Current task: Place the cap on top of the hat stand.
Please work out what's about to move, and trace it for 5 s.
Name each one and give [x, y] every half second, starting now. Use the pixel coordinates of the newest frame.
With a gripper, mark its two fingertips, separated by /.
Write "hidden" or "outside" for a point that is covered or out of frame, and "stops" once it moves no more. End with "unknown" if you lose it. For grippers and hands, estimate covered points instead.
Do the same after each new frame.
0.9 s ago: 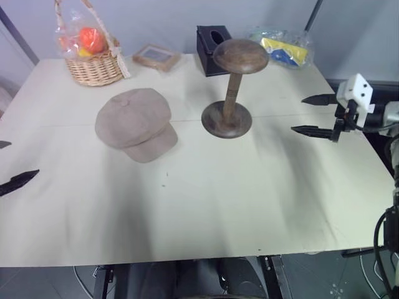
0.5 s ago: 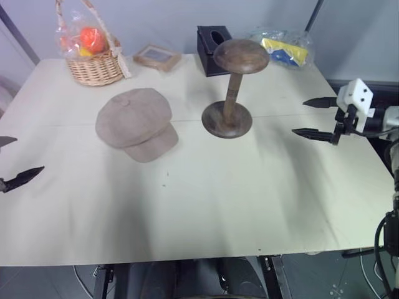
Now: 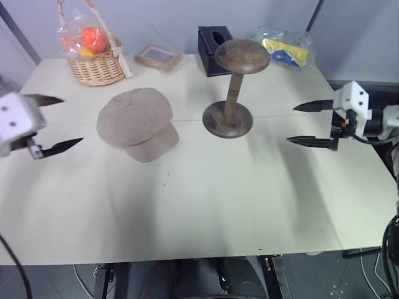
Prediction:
beige newsboy cap: [137, 123] [137, 123] [137, 123] [144, 121] [148, 121] [144, 119] [162, 105] [206, 78] [250, 51] [261, 78] [254, 82]
left gripper: [64, 101]/[84, 138] [142, 111]/[143, 148] [139, 136]/[145, 167] [156, 136]/[162, 161] [166, 132]/[169, 148] [163, 128]/[164, 136] [175, 115]/[175, 119] [214, 91]/[213, 95] [253, 68]/[251, 71] [264, 99]/[260, 103] [236, 127]/[229, 148]
right gripper: [293, 109]/[286, 139] [259, 129]/[261, 168] [259, 123]/[260, 164] [263, 122]/[263, 162] [266, 116]/[266, 157] [271, 110]/[269, 152] [286, 100]/[280, 142] [316, 83]/[302, 126] [345, 66]/[325, 110] [360, 59]/[337, 102] [350, 64]/[328, 105]

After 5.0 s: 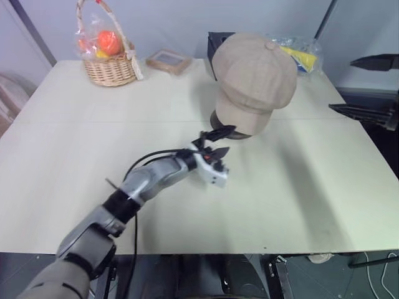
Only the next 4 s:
beige newsboy cap: [254, 82] [257, 83] [248, 83] [248, 83] [245, 81] [233, 77] [227, 81] [230, 83] [231, 83]
left gripper: [236, 127]/[229, 148] [145, 156]/[150, 187] [124, 81]/[121, 114] [141, 65]/[132, 97] [136, 50]/[132, 80] [133, 42]/[132, 71] [133, 46]/[132, 75] [132, 47]/[130, 77] [109, 55]/[112, 83]
right gripper: [350, 64]/[328, 105] [340, 76]/[323, 116] [300, 99]/[287, 136] [245, 114]/[228, 140] [243, 115]/[236, 130] [242, 111]/[242, 116] [243, 110]/[244, 116] [250, 111]/[242, 132] [315, 93]/[298, 124]

